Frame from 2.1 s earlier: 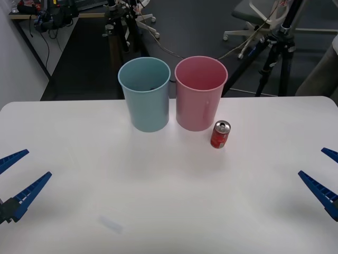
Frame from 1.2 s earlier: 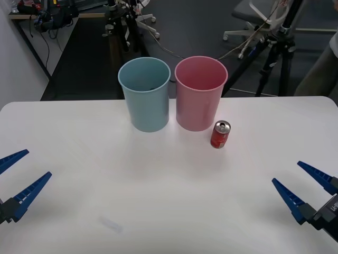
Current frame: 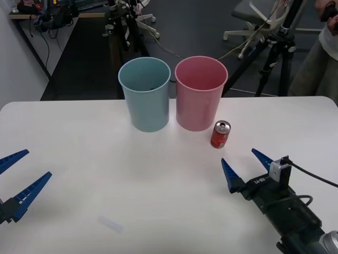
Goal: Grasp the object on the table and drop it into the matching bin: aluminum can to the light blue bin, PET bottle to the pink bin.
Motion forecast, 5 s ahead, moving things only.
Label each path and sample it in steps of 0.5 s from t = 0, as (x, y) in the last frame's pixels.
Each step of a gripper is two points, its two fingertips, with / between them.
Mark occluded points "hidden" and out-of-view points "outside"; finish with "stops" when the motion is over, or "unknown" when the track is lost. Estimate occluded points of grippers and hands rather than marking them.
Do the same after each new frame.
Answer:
red aluminum can: (220, 134) (220, 134) (220, 134) (220, 134) (220, 134) (220, 134) (220, 134) (219, 134) (219, 135) (218, 132) (203, 105)
robot's right gripper: (225, 159)/(252, 151) (212, 151)/(239, 144) (211, 146)/(237, 137) (207, 140)/(233, 133) (202, 135)/(227, 128) (201, 134)/(227, 126) (204, 133)/(223, 127) (212, 131)/(214, 130) (214, 130)/(216, 129) (212, 129)/(214, 129) (199, 111)/(201, 110)

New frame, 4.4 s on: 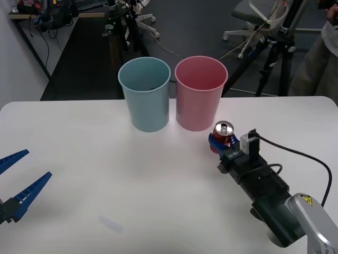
red aluminum can: (221, 138) (206, 111) (190, 84) (174, 56) (159, 40) (150, 40) (149, 44) (149, 50) (148, 82) (146, 88) (146, 88)
robot's right gripper: (214, 131)/(216, 131) (201, 116)/(203, 115) (185, 83)/(187, 82) (165, 47)/(168, 46) (149, 30)/(152, 29) (144, 38)/(146, 37) (144, 41)/(146, 40) (138, 41)/(151, 39) (128, 43)/(160, 37) (128, 39)/(160, 33) (135, 52)/(169, 40)

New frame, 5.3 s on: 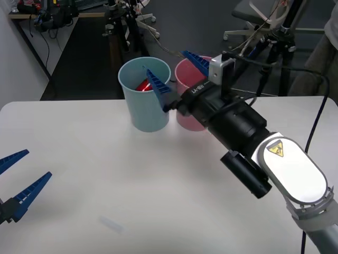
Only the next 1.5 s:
robot's right gripper: (150, 69)/(184, 53) (217, 111)/(243, 92) (281, 151)/(306, 131) (305, 165)/(331, 144)

